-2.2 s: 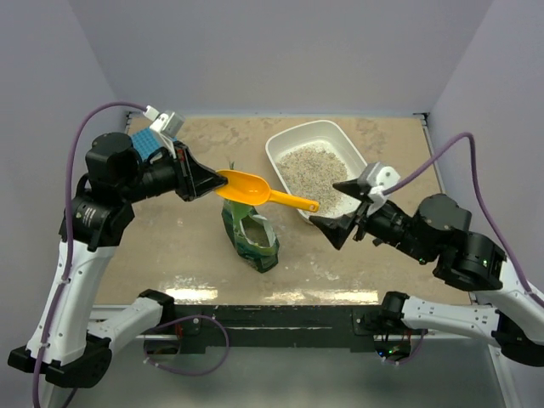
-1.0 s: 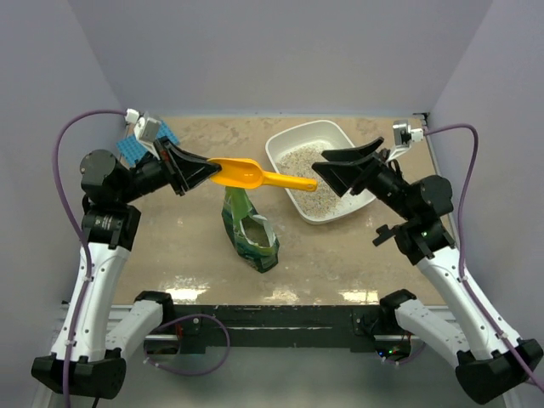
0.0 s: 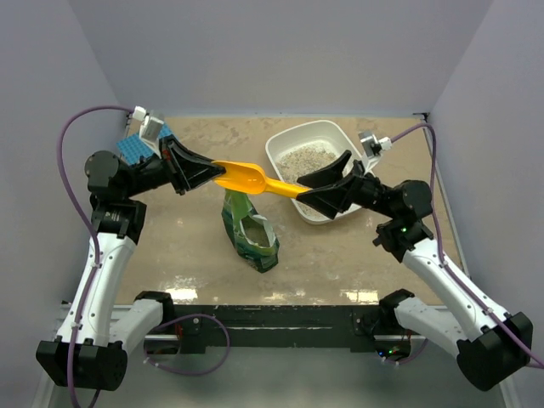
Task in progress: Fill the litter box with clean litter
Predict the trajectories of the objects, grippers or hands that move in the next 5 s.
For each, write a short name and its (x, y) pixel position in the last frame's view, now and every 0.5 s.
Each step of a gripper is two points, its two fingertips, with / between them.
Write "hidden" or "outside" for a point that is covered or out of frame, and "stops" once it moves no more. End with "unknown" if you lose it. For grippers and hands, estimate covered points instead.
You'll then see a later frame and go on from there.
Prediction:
yellow plastic scoop: (258, 181) (258, 181) (258, 181) (261, 174) (269, 169) (313, 171) (306, 203) (305, 211) (308, 218) (307, 224) (306, 226)
robot's left gripper: (224, 166)/(224, 167) (224, 167)/(224, 167) (224, 167)/(224, 168) (224, 167)/(224, 167) (219, 161)/(228, 180) (233, 168)/(242, 197) (232, 169)/(239, 201) (239, 155)/(244, 188) (247, 164)/(249, 196) (249, 167)/(249, 191) (243, 185)/(243, 185)
robot's right gripper: (298, 195)/(298, 179) (294, 194)/(294, 183) (290, 196)/(290, 188) (288, 194)/(288, 190) (302, 182)/(305, 178) (345, 194)/(349, 189) (338, 219)/(342, 214) (336, 228)/(339, 222) (342, 235)/(345, 229) (341, 241)/(344, 235) (340, 242)/(343, 236)

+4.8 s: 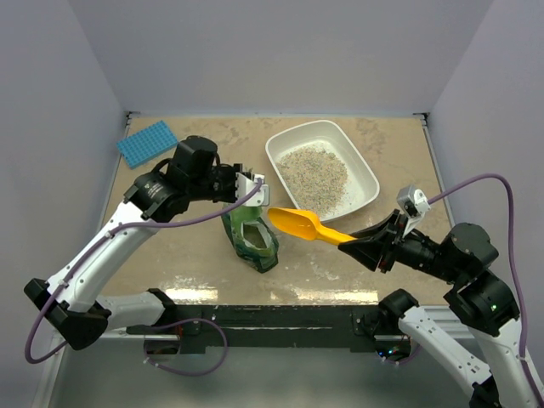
yellow plastic scoop: (306, 226) (306, 226) (302, 225) (294, 219) (288, 223) (274, 232) (264, 225) (266, 235) (265, 228) (254, 224) (242, 228)
green litter bag: (250, 231) (250, 231) (249, 230) (249, 228) (249, 228) (248, 229) (250, 229) (249, 229) (251, 229) (245, 229) (232, 236)
robot's left gripper: (246, 181)/(246, 181) (236, 184)/(236, 184) (223, 186)/(223, 186) (217, 186)/(217, 186) (202, 186)/(202, 186) (207, 189)/(207, 189) (207, 191)/(207, 191) (208, 200)/(208, 200) (210, 201)/(210, 201) (211, 198)/(211, 198) (202, 191)/(203, 192)
robot's right gripper: (340, 241)/(343, 236) (340, 242)/(343, 236) (334, 236)/(338, 231) (325, 225)/(328, 221) (318, 226)/(322, 223) (302, 238)/(306, 235) (278, 217)/(284, 214) (273, 235)/(280, 233) (277, 231)/(283, 232) (258, 220)/(264, 219) (249, 231)/(253, 226)

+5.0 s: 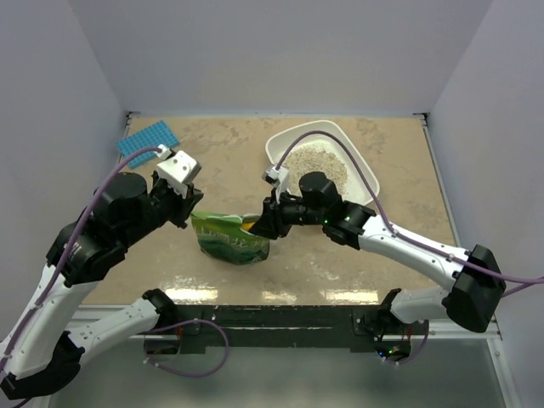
yellow plastic scoop: (241, 229) (248, 228) (250, 228) (255, 226) (261, 218) (265, 221) (260, 230) (251, 246) (248, 256) (250, 256) (260, 253)
green litter bag: (231, 237) (235, 235) (237, 235) (237, 237) (243, 234) (246, 239) (247, 243) (241, 254) (236, 261) stops
robot's left gripper: (202, 192)/(203, 193) (205, 202)/(220, 233) (212, 189)/(227, 224) (221, 216)/(221, 216) (227, 214)/(227, 214) (237, 224)/(237, 224) (239, 232)/(239, 232) (240, 240)/(240, 240) (248, 243)/(248, 243) stops
robot's right gripper: (250, 230)/(254, 225) (270, 229)/(273, 223) (273, 233)/(276, 227) (277, 229)/(280, 224) (277, 213)/(282, 210) (284, 205)/(290, 203) (279, 219)/(285, 217) (267, 242)/(271, 241) (261, 257)/(263, 256) (270, 256)/(272, 256) (286, 253)/(287, 253)

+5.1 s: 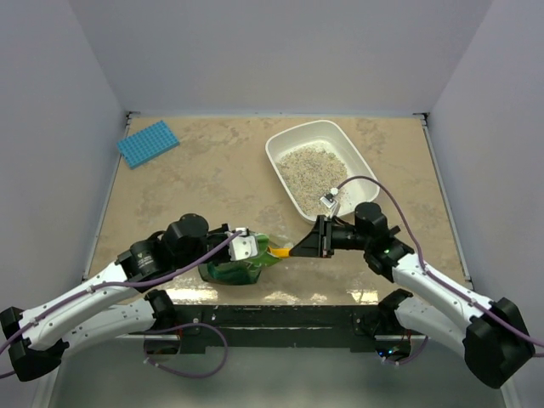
yellow plastic scoop: (263, 252) (275, 250) (285, 247) (292, 249) (298, 252) (300, 254) (303, 253) (304, 248) (303, 245) (302, 237) (309, 221)
robot's left gripper: (247, 240)/(247, 240) (248, 241)/(248, 241) (249, 243)/(249, 243) (258, 246)/(258, 246) (257, 245)/(257, 245) (255, 246)/(255, 246) (251, 241)/(251, 241) (245, 236)/(245, 236) (242, 235)/(242, 235) (237, 232)/(237, 232) (234, 234)/(234, 234)
robot's right gripper: (290, 252)/(292, 252) (303, 253)/(305, 254) (314, 252)/(316, 253) (322, 255)/(325, 257) (327, 262)/(329, 264) (332, 265)/(334, 267) (336, 265)/(338, 267) (337, 261)/(339, 263) (337, 258)/(338, 260) (337, 256)/(337, 258) (335, 234)/(336, 237)

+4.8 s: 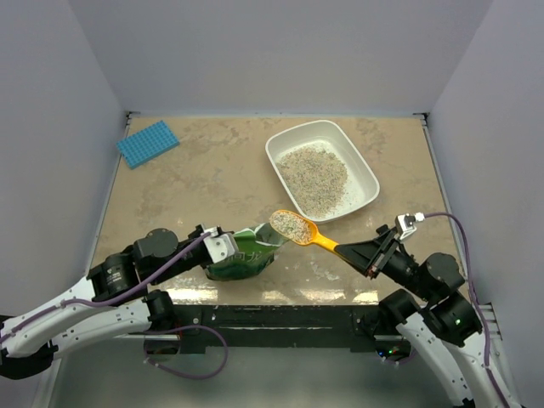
yellow plastic scoop: (302, 232) (319, 207) (331, 194) (333, 186) (337, 167) (342, 156) (314, 189) (307, 224) (300, 236) (286, 242) (272, 249)
robot's left gripper: (234, 233)/(234, 233) (234, 236)/(234, 236) (230, 240)/(230, 240) (230, 240)/(230, 240) (234, 240)/(234, 240) (238, 242)/(238, 242) (240, 240)/(240, 240) (242, 238)/(242, 238) (242, 237)/(242, 237) (245, 237)/(245, 237) (250, 238)/(250, 238)
robot's right gripper: (335, 246)/(335, 249) (341, 216)/(341, 219) (345, 214)/(347, 219) (342, 191)/(347, 194) (345, 174)/(352, 176) (345, 160)/(353, 159) (333, 196)/(338, 193) (339, 231)/(343, 228) (326, 235)/(331, 233) (304, 237)/(309, 235) (282, 242)/(287, 241)

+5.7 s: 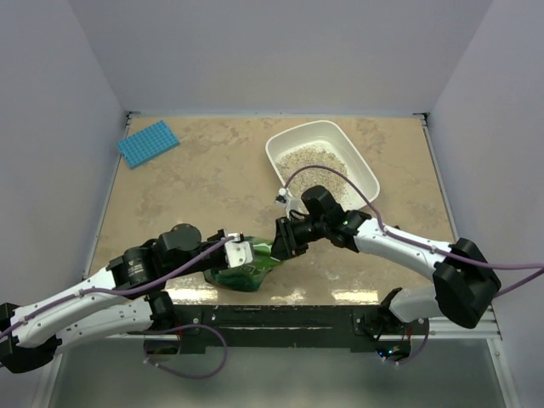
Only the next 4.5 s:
yellow plastic scoop: (253, 258) (259, 261) (265, 263) (272, 263) (281, 262) (290, 260) (301, 262) (311, 264) (321, 265) (332, 267)
green litter bag: (243, 264) (245, 265) (246, 266) (248, 266) (250, 267) (253, 267) (257, 268) stops
robot's left gripper: (249, 245)/(249, 245) (250, 251)/(250, 251) (250, 250)/(250, 250) (248, 248)/(248, 248) (250, 249)/(250, 249) (252, 248)/(252, 248) (260, 250)/(260, 250) (265, 249)/(265, 249) (263, 244)/(263, 244) (262, 242)/(262, 242)
robot's right gripper: (267, 263)/(271, 262) (275, 271)/(277, 270) (288, 273)/(290, 272) (300, 269)/(302, 269) (314, 268)/(316, 270) (320, 266)/(322, 268) (329, 270)/(331, 273) (340, 274)/(342, 276) (351, 277)/(353, 280) (363, 280)/(365, 283)

